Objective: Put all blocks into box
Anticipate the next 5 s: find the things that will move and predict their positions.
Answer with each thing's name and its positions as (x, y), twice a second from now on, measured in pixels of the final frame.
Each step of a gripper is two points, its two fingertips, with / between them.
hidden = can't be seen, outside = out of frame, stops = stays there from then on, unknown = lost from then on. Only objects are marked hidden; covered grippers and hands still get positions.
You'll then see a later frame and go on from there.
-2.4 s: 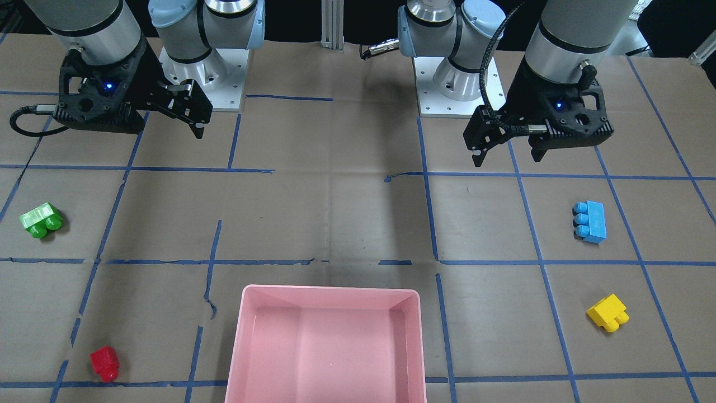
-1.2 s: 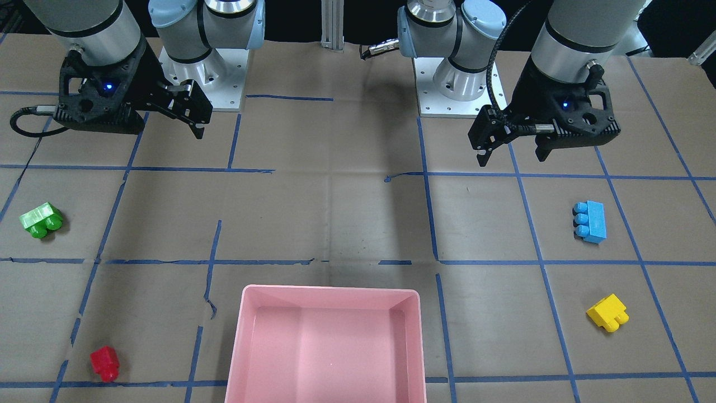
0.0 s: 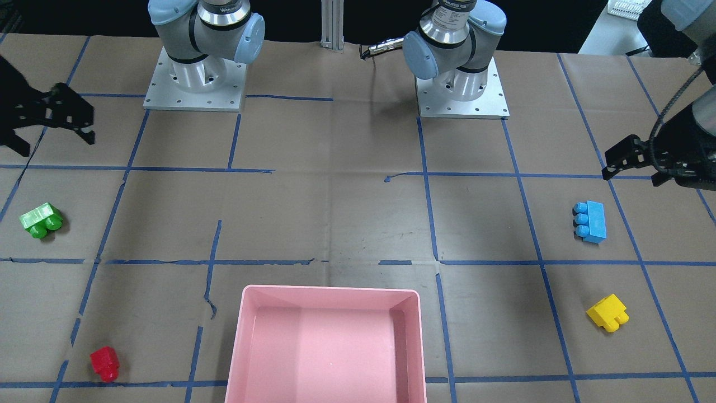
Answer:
blue block: (590, 221) (590, 221) (590, 221) (590, 221) (594, 224) (602, 226) (613, 241) (535, 284) (447, 330) (393, 358) (384, 363)
green block: (41, 219) (41, 219) (41, 219) (41, 219) (41, 219) (41, 219) (41, 219) (41, 219) (41, 219) (24, 225) (24, 238)
robot's left gripper: (650, 184)/(604, 178) (654, 215)/(612, 202) (615, 227)/(579, 216) (601, 231)/(569, 220) (595, 231)/(573, 223) (606, 229)/(583, 222) (619, 245)/(591, 236) (561, 292)/(528, 290) (462, 341)/(428, 345) (409, 358)/(375, 361) (451, 347)/(401, 351)
robot's right gripper: (93, 141)/(33, 152) outside (0, 154)/outside (27, 189)/outside (49, 199)/(10, 220) (60, 203)/(23, 224) (64, 206)/(27, 227) (68, 211)/(32, 233) (67, 212)/(36, 232) (46, 219)/(17, 237) (20, 231)/outside

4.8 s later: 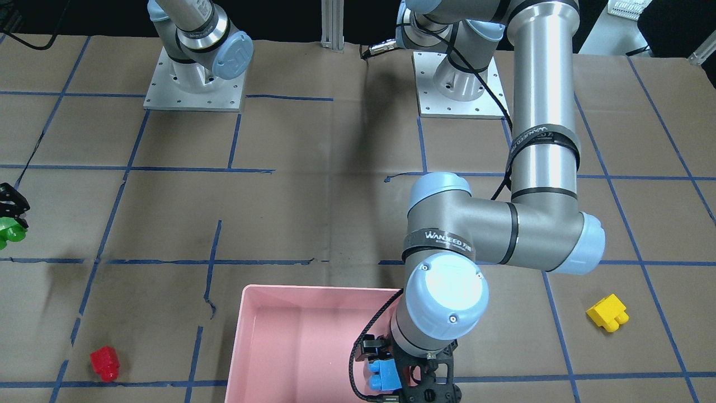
green block: (7, 231) (42, 246) (102, 270) (218, 315) (272, 336) (286, 342) (299, 349) (305, 351) stops
yellow block: (607, 312) (607, 312) (607, 312) (607, 312) (607, 312) (607, 312) (607, 312) (612, 311) (616, 308) (598, 302) (533, 315)
robot's left gripper: (423, 353)/(375, 357) (500, 329)/(450, 330) (583, 299)/(537, 282) (633, 304)/(595, 272) (636, 328)/(600, 293) (619, 331)/(586, 299) (609, 325)/(582, 300) (603, 319)/(595, 311) (610, 316)/(602, 308) (592, 308)/(583, 301) (546, 324)/(534, 319)
robot's right gripper: (28, 227)/outside (37, 238)/outside (140, 266)/(95, 275) (262, 311)/(222, 313) (301, 336)/(266, 336) (316, 341)/(269, 338) (296, 319)/(242, 317) (207, 329)/(149, 335) (132, 343)/(75, 369) (117, 371)/(66, 402) (122, 360)/(76, 389)

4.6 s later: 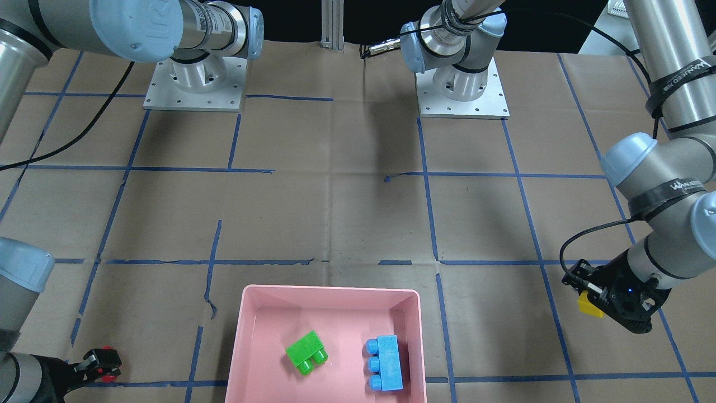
yellow block: (595, 301) (519, 318) (442, 331) (382, 335) (365, 330) (349, 324) stops
red block: (104, 363) (105, 364) (104, 366) (98, 368) (88, 365) (78, 361) (185, 337) (269, 344) (274, 349) stops
robot's left gripper: (586, 310)/(576, 303) (531, 327)/(520, 323) (435, 337)/(423, 336) (397, 342)/(369, 338) (438, 328)/(386, 323) (511, 278)/(457, 279) (544, 233)/(489, 237) (537, 213)/(479, 214) (533, 204)/(474, 204) (531, 191)/(473, 191) (534, 185)/(476, 186)
robot's right gripper: (117, 371)/(67, 402) (123, 358)/(78, 386) (118, 360)/(88, 379) (115, 363)/(92, 377) (102, 371)/(84, 381) (93, 358)/(71, 368) (196, 329)/(174, 334) (292, 335)/(272, 336) (300, 353)/(265, 355) (288, 338)/(233, 339) (227, 243)/(166, 247)

